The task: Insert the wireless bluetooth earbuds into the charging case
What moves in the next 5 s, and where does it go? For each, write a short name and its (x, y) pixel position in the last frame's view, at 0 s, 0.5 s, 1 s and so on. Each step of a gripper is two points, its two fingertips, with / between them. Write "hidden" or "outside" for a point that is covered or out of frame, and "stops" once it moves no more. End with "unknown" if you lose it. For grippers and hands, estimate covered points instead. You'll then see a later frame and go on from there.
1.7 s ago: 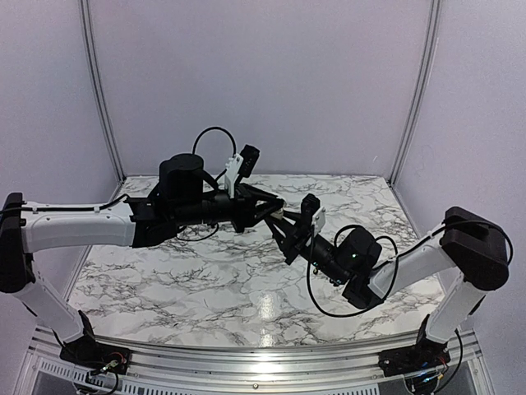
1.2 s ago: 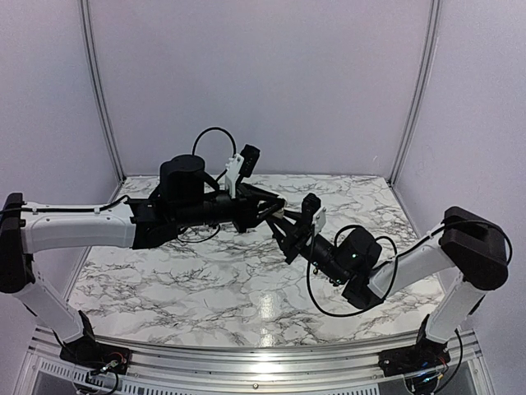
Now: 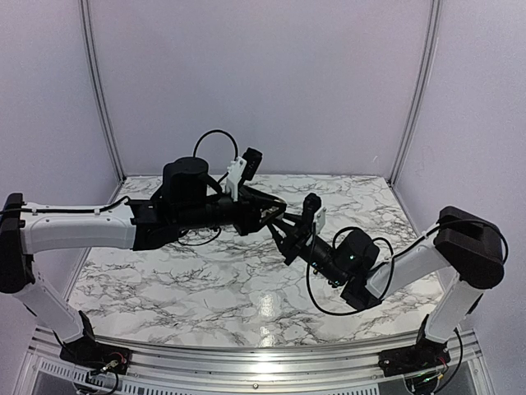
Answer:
white charging case: (274, 211) (274, 212) (273, 213) (271, 216) (269, 216) (268, 217) (267, 219) (266, 220) (265, 220) (263, 227) (261, 242)
white earbud: hidden hidden (277, 213) (276, 216) (274, 216) (273, 218) (271, 220) (270, 221) (269, 221) (268, 227) (266, 241)
robot's left gripper: (274, 200)/(283, 207) (269, 197)/(279, 203) (271, 199)/(280, 207) (266, 190)/(276, 199) (258, 204)/(263, 209) (258, 209)/(262, 213) (260, 208)/(265, 213) (264, 211)/(267, 214) (265, 212)/(267, 216) (240, 185)/(256, 202) (221, 191)/(242, 210)
robot's right gripper: (266, 218)/(272, 213) (267, 220)/(273, 215) (265, 223)/(270, 218) (263, 225)/(268, 220) (262, 227)/(267, 222) (261, 229)/(265, 223) (260, 230)/(264, 224) (259, 231)/(263, 225) (258, 230)/(263, 224) (258, 238)/(262, 232) (260, 257)/(260, 250)

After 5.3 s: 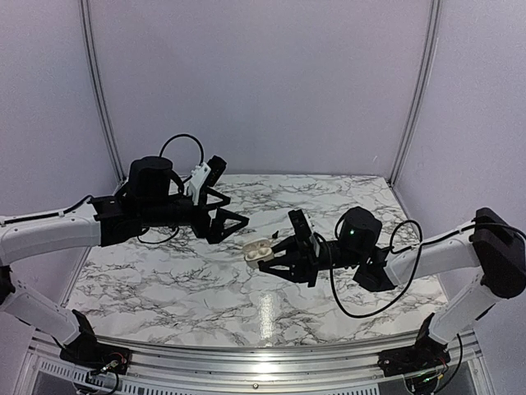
white charging case: (258, 253) (257, 261) (260, 250) (284, 207) (293, 214) stops
robot's left gripper: (228, 201)/(247, 222) (245, 220)/(257, 249) (239, 213)/(256, 240) (200, 180)/(229, 188) (195, 189)/(224, 195) (187, 191)/(216, 192) (173, 193)/(200, 188) (173, 206)/(200, 204) (182, 212)/(204, 214) (191, 211)/(206, 214) (194, 211)/(206, 214)
robot's right gripper: (261, 266)/(259, 258) (258, 270)/(257, 262) (261, 260)/(261, 254) (282, 213)/(285, 212) (292, 216)/(296, 215) (292, 221)/(298, 221) (298, 216)/(310, 216) (312, 190)/(328, 187) (315, 183)/(336, 179) (333, 172)/(353, 170) (330, 173)/(346, 171)

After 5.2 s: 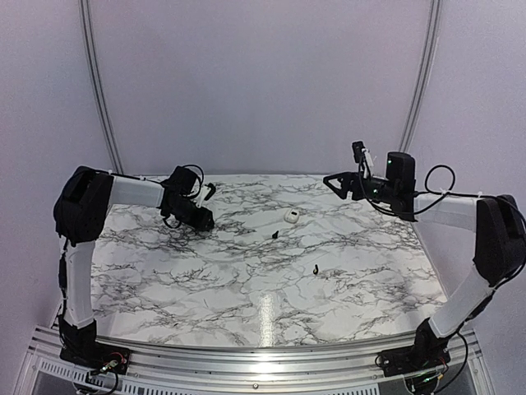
round black charging case: (207, 223) (230, 231) (251, 232) (250, 230) (250, 232) (249, 234) (252, 233) (255, 233) (253, 241) stops
robot's left gripper: (199, 221)/(211, 226) (228, 221)/(238, 234) (245, 223)/(254, 241) (244, 220)/(254, 238) (245, 222)/(254, 240) (243, 222)/(253, 240) (234, 221)/(248, 247) (237, 229)/(243, 245) (243, 239)/(246, 252) (246, 240)/(249, 250) (247, 242)/(249, 248)
robot's right gripper: (324, 181)/(337, 179) (288, 219)/(296, 219) (271, 229)/(275, 229) (256, 234)/(260, 233) (249, 231)/(251, 231) (247, 233)/(248, 233) (249, 237)/(249, 236) (256, 237)/(255, 233) (254, 249)/(252, 244) stops

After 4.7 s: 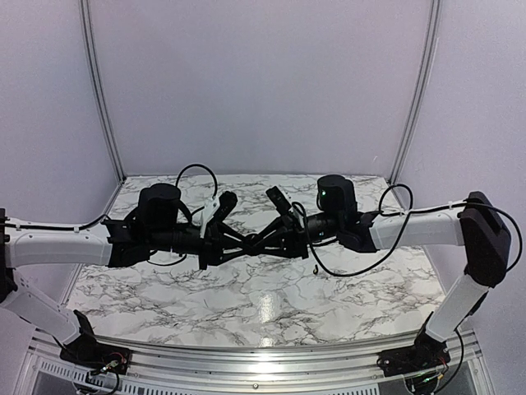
round black charging case: (252, 244) (252, 241) (251, 241) (251, 244) (251, 244) (250, 241) (251, 223) (252, 211) (252, 204) stops
robot's left gripper: (247, 242)/(249, 249) (245, 238)/(247, 244) (245, 239)/(247, 246) (246, 242)/(248, 249) (245, 240)/(247, 250) (240, 233)/(244, 243) (231, 226)/(236, 240) (238, 219)/(242, 233) (246, 212)/(249, 224) (249, 211)/(252, 219) (250, 209)/(252, 217)
robot's right gripper: (254, 250)/(252, 245) (255, 255)/(252, 245) (256, 255)/(252, 246) (256, 253)/(253, 246) (255, 251)/(253, 246) (255, 248)/(254, 243) (256, 234)/(254, 230) (258, 213)/(256, 208) stops

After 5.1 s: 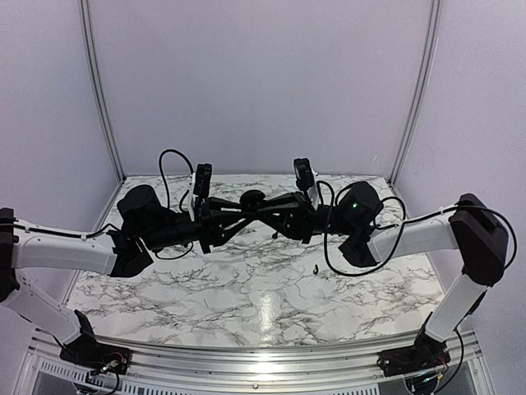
round black charging case: (252, 205) (253, 208) (253, 227) (253, 239) (253, 242) (251, 245) (251, 243) (249, 232) (248, 225) (248, 224) (243, 238)
robot's left gripper: (250, 209)/(252, 216) (251, 211)/(252, 217) (249, 233)/(250, 239) (248, 245)/(249, 251) (248, 246)/(249, 252) (247, 249)/(247, 256) (243, 236)/(246, 251) (243, 229)/(247, 244) (246, 226)/(249, 240) (247, 229)/(249, 236) (241, 246)/(242, 252)
robot's right gripper: (256, 214)/(255, 209) (261, 219)/(255, 207) (264, 223)/(261, 207) (256, 235)/(255, 221) (252, 235)/(252, 230) (251, 239)/(250, 235) (249, 234)/(249, 230) (249, 224)/(249, 220) (249, 217)/(248, 214) (249, 218)/(248, 209) (280, 206)/(282, 186)

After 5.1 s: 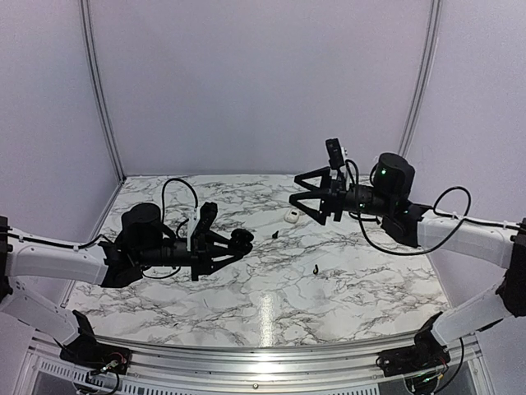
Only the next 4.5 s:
round black charging case: (242, 242) (242, 243) (240, 241) (238, 239) (237, 238) (236, 237) (232, 239) (228, 241) stops
black earbud: (275, 235) (275, 235) (275, 235) (275, 235) (274, 235) (270, 240) (269, 242) (270, 244) (274, 255) (280, 261)
robot's left gripper: (240, 248)/(242, 254) (239, 249)/(241, 256) (239, 249)/(241, 255) (237, 245)/(239, 251) (235, 243)/(237, 250) (234, 243)/(236, 250) (232, 245)/(234, 251) (226, 245)/(228, 253) stops
robot's right gripper: (290, 199)/(296, 180) (307, 213)/(326, 206) (311, 252)/(325, 247) (281, 235)/(293, 231) (267, 241)/(279, 235) (268, 240)/(271, 238) (271, 264)/(272, 262) (276, 247)/(274, 245) (276, 261)/(276, 261) (279, 262)/(281, 261)

